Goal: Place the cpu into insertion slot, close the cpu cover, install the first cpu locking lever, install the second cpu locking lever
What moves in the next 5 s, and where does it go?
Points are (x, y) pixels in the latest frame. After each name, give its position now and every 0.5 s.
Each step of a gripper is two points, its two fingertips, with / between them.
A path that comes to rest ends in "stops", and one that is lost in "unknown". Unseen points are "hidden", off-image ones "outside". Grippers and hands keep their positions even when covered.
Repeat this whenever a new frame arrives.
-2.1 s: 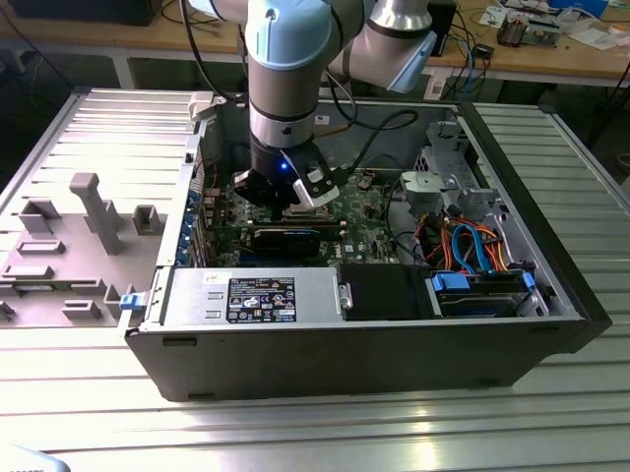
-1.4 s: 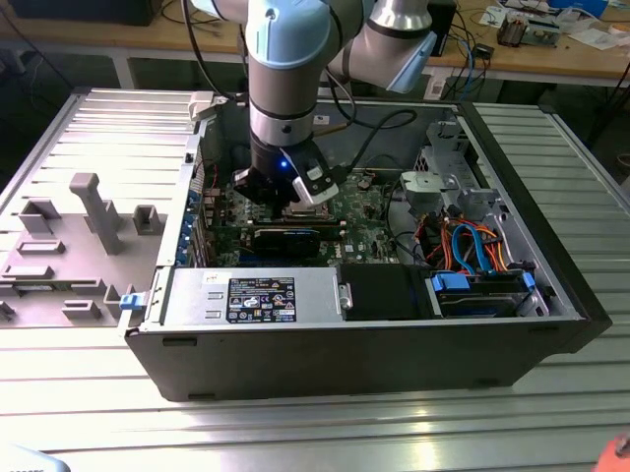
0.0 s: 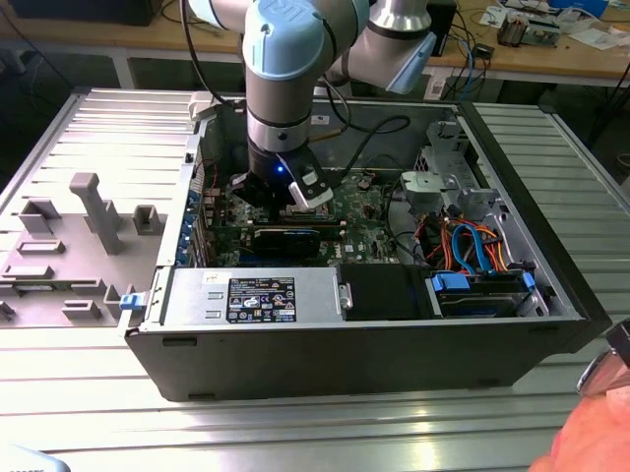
gripper: (275, 218)/(275, 218) (275, 216)/(275, 216) (276, 213)/(276, 213) (276, 204)/(276, 204) (276, 190)/(276, 190) (276, 187)/(276, 187) (285, 189)/(285, 189) (297, 191)/(297, 191) (302, 196)/(302, 196) (297, 203)/(297, 203) (284, 208)/(284, 208)

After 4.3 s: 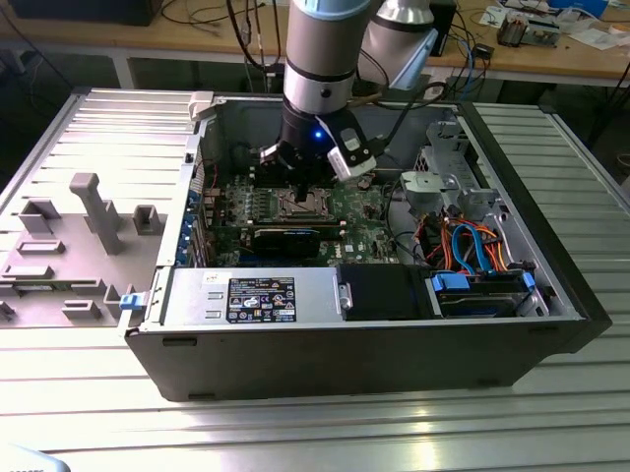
gripper: (301, 200)/(300, 200) (290, 206)/(289, 206) (279, 211)/(278, 211) (278, 215)/(277, 215) (276, 218)/(276, 218) (275, 218)/(275, 218) (275, 218)/(275, 218) (275, 216)/(275, 216) (285, 212)/(285, 213) (295, 208)/(295, 208) (301, 202)/(301, 202)

